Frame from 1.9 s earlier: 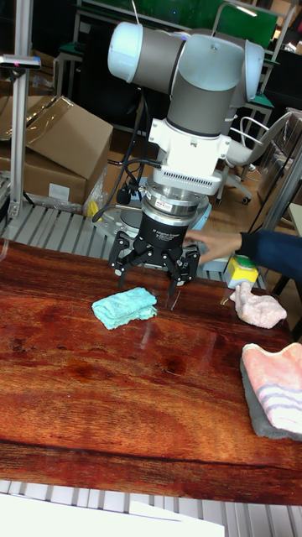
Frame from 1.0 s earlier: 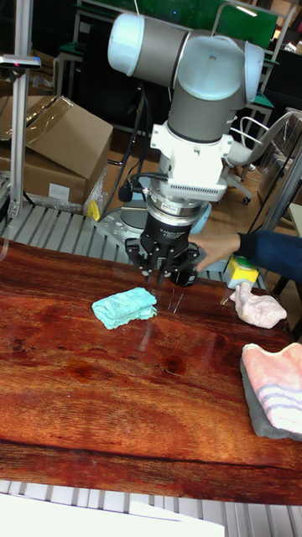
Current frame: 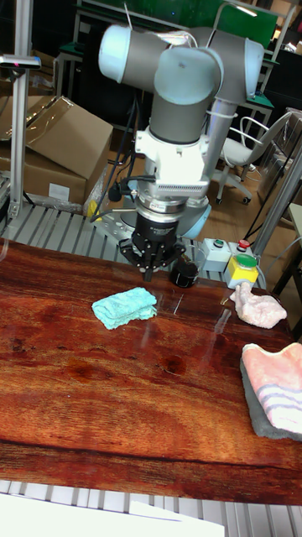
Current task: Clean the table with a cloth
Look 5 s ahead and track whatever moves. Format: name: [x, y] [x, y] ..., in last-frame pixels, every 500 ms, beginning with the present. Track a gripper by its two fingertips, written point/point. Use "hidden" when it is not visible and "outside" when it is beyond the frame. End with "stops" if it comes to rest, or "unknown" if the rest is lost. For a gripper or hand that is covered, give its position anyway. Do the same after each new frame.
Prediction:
light blue cloth: [124, 307] [124, 307] [124, 307] [124, 307] [124, 307] [124, 307] [124, 308] [123, 309] [120, 312] [123, 315] [130, 319]
black two-finger gripper: [146, 281]/[150, 281] [136, 279]/[140, 279] [130, 276]/[134, 277] [128, 286]/[132, 286] [123, 294]/[134, 292] [116, 304]/[140, 298] [114, 309]/[146, 298] [115, 311]/[140, 302] [116, 313]/[130, 306] [120, 313]/[132, 308] [128, 314]/[140, 309]

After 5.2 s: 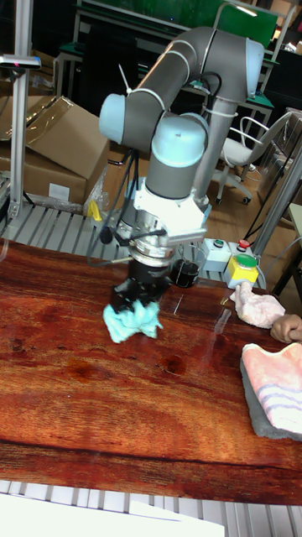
light blue cloth: [133, 320] [184, 341] [205, 351] [206, 355] [200, 358] [189, 364] [178, 368] [154, 368] [123, 367] [96, 359] [88, 354]
black two-finger gripper: [132, 315]/[143, 310] [182, 335]/[194, 330] [202, 344]/[214, 341] [203, 348]/[214, 344] [198, 352]/[209, 348] [187, 359]/[198, 354] [176, 363]/[187, 357] [154, 362]/[164, 356] [125, 360]/[133, 353] [98, 350]/[106, 344] [90, 345]/[99, 339]

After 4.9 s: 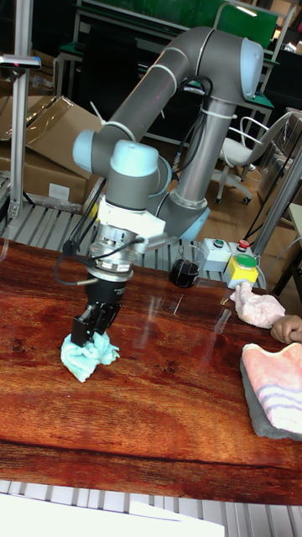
light blue cloth: [88, 354] [88, 346] [87, 336] [83, 337] [78, 339] [83, 348] [86, 355] [89, 357] [93, 358] [109, 346] [112, 342]
black two-finger gripper: [90, 345]/[99, 339] [88, 339]/[98, 333] [86, 330]/[97, 326] [82, 332]/[94, 328] [77, 333]/[90, 330] [82, 341]/[94, 337] [85, 347]/[97, 343] [89, 349]/[101, 345] [92, 351]/[105, 347] [108, 341]/[121, 337] [111, 336]/[123, 333]

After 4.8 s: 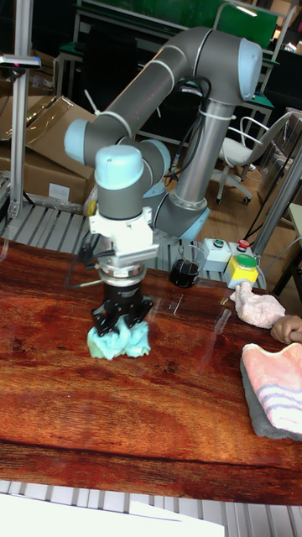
light blue cloth: [119, 338] [101, 347] [91, 354] [96, 365] [104, 370] [122, 355] [112, 352] [84, 357] [56, 362] [68, 359] [106, 351]
black two-finger gripper: [118, 334]/[130, 330] [101, 340]/[113, 336] [92, 346]/[105, 342] [98, 356]/[111, 352] [106, 362]/[119, 358] [122, 349]/[135, 345] [112, 346]/[125, 342] [86, 350]/[98, 346] [59, 354]/[71, 349] [67, 351]/[83, 347] [100, 344]/[121, 341]

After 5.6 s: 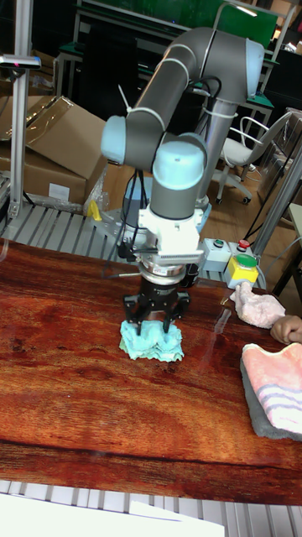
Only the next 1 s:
black two-finger gripper: [138, 336]/[166, 333] [131, 317]/[148, 316] [123, 298]/[129, 298]

